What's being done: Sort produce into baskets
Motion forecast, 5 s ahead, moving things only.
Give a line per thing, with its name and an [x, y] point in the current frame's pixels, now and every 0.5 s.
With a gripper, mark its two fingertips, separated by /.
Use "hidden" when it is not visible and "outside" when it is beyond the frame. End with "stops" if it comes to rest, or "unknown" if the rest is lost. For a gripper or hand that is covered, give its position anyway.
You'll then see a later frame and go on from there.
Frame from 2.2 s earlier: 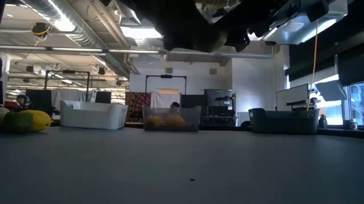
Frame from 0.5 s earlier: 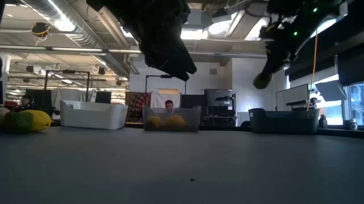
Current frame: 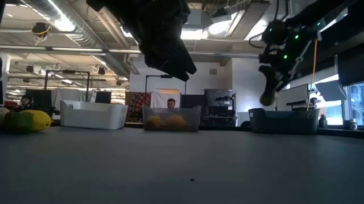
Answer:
green lime: [268, 98] [270, 112] hidden hidden hidden hidden hidden hidden hidden hidden hidden
robot's right gripper: [265, 95]/[270, 95] [264, 114]/[269, 113] [264, 118]/[269, 118] [262, 117]/[271, 116] [269, 92]/[277, 93] [282, 84]/[288, 87] [289, 78]/[293, 83] [309, 73]/[310, 79] outside outside outside

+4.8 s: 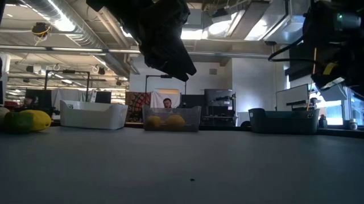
green lime: hidden hidden hidden [341, 107] [305, 92] [285, 94] [279, 97] [279, 102] hidden hidden hidden
robot's left gripper: [188, 80]/[195, 74] [188, 80]/[195, 74] [188, 80]/[195, 74] [188, 80]/[195, 74] [188, 79]/[195, 74] [188, 79]/[195, 73] [188, 79]/[195, 73] [188, 79]/[195, 73] [188, 79]/[195, 73] [189, 79]/[196, 73] [183, 84]/[189, 78]
robot's right gripper: outside outside outside [341, 100]/[340, 100] [303, 90]/[304, 91] [280, 92]/[284, 91] [275, 90]/[279, 89] [275, 109]/[280, 107] [274, 122]/[280, 119] [273, 120]/[281, 116] [252, 85]/[259, 85]

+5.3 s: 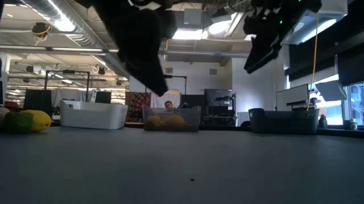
green lime: [18, 122] [18, 122] [18, 122] [18, 122] [18, 122] [31, 113] [70, 85] [125, 39] [148, 11] hidden hidden
robot's left gripper: [162, 96]/[165, 93] [90, 111]/[86, 115] [43, 93]/[37, 104] [19, 103]/[10, 117] [17, 122]/[5, 137] [21, 126]/[14, 134] [76, 99]/[74, 100] [138, 52]/[137, 42] [166, 14]/outside outside outside
robot's right gripper: [245, 69]/[249, 73] [244, 72]/[243, 77] [238, 95]/[237, 96] [241, 98]/[239, 100] [240, 98]/[239, 100] [240, 98]/[239, 100] [240, 96]/[238, 100] [226, 78]/[224, 87] [195, 12]/[192, 18] outside outside

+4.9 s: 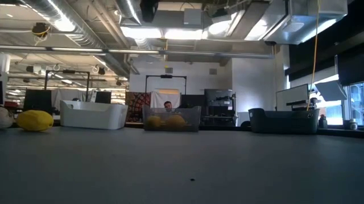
green lime: hidden hidden hidden [198, 3] [209, 46] [233, 81] [266, 104] [279, 91] [283, 97] [282, 109] [283, 114]
robot's left gripper: outside outside outside [162, 23]/outside [152, 54]/[160, 42] [153, 63]/[161, 52] stops
robot's right gripper: outside outside outside [196, 0]/outside [206, 44]/[208, 43] [235, 92]/[236, 90] [265, 106]/[266, 102] [277, 89]/[279, 87] [282, 95]/[285, 94] [280, 110]/[284, 108] [279, 118]/[283, 116]

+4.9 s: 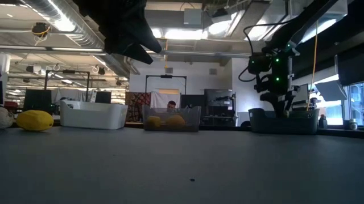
yellow lemon: [35, 121] [35, 121] [35, 121] [35, 121] [35, 121] [35, 121] [35, 121] [35, 121] [35, 121] [34, 121] [60, 109]
robot's left gripper: [153, 62]/[160, 52] [153, 62]/[160, 52] [153, 62]/[160, 53] [155, 63]/[161, 56] [142, 71]/[146, 66] [87, 84]/[82, 90] [66, 93]/[59, 98] [49, 105]/[40, 111] [38, 118]/[24, 127] [37, 123]/[29, 128] [65, 111]/[59, 115]
robot's right gripper: [279, 117]/[283, 115] [279, 118]/[285, 115] [278, 112]/[284, 109] [256, 77]/[261, 79] [244, 53]/[245, 59] [250, 34]/[246, 44] stops

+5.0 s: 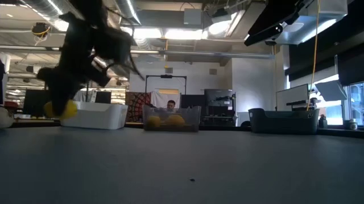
yellow lemon: [60, 109] [114, 90] [149, 81] [163, 76] [158, 99] [155, 103] [160, 115] [162, 120] stops
robot's left gripper: [65, 111]/[59, 115] [116, 94]/[116, 95] [152, 83]/[157, 82] [162, 78]/[169, 77] [157, 99]/[164, 100] [155, 101]/[161, 102] [151, 100]/[162, 100] [140, 80]/[147, 81] [97, 73]/[100, 71] [63, 75]/[63, 77] [32, 94]/[25, 99]

